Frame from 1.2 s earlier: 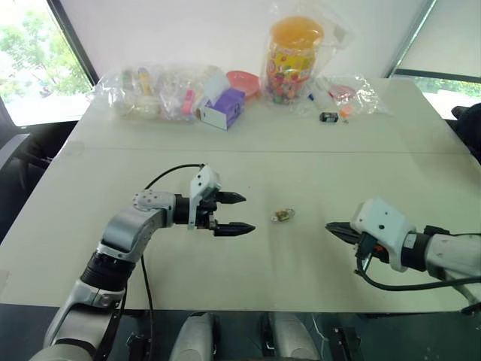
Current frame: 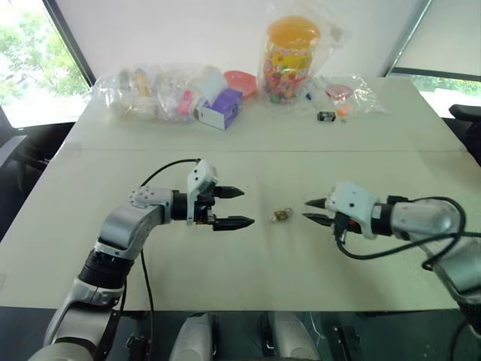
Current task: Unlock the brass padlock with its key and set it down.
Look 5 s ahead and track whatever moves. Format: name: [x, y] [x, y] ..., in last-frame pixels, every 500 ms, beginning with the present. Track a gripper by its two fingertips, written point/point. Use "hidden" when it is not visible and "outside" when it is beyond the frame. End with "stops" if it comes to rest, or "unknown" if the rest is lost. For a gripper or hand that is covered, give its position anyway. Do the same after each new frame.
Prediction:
brass padlock with key: [282, 215] [283, 215] [284, 216] [280, 209] [274, 197] [271, 191] [273, 191] [274, 190] [272, 195] stops
left gripper: [245, 193]/[255, 221] [241, 196]/[252, 224] [237, 199]/[249, 229] [240, 194]/[253, 222] [249, 185]/[262, 209] [255, 182]/[266, 202] [259, 186]/[266, 198] [264, 190]/[267, 194] [259, 187]/[266, 197] [262, 184]/[273, 195] [270, 188]/[278, 195]
right gripper: [304, 203]/[301, 214] [291, 199]/[289, 222] [279, 202]/[281, 225] [274, 206]/[275, 211] [267, 201]/[268, 191] [264, 198]/[265, 182] [265, 197]/[266, 182] [266, 197]/[267, 182] [263, 202]/[263, 187] stops

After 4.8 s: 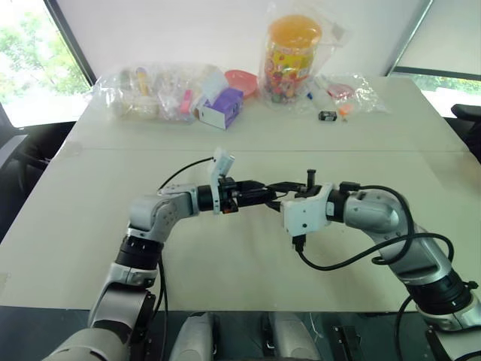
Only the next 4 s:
brass padlock with key: [273, 195] [273, 195] [267, 196] [261, 197] [263, 196] [266, 196] [272, 198] [280, 200] [281, 203]
left gripper: [266, 186]/[277, 196] [271, 190]/[277, 195] [266, 192]/[272, 197] [259, 193]/[265, 198] [261, 192]/[266, 197] [263, 191]/[269, 197] [269, 192]/[275, 197] [278, 193]/[282, 197] [278, 195]/[283, 199]
right gripper: [265, 202]/[265, 187] [264, 202]/[264, 187] [268, 201]/[270, 179] [273, 198]/[278, 170] [268, 192]/[271, 182] [269, 194]/[271, 191] [279, 203]/[281, 200] [296, 208]/[297, 205] [303, 212]/[304, 209]

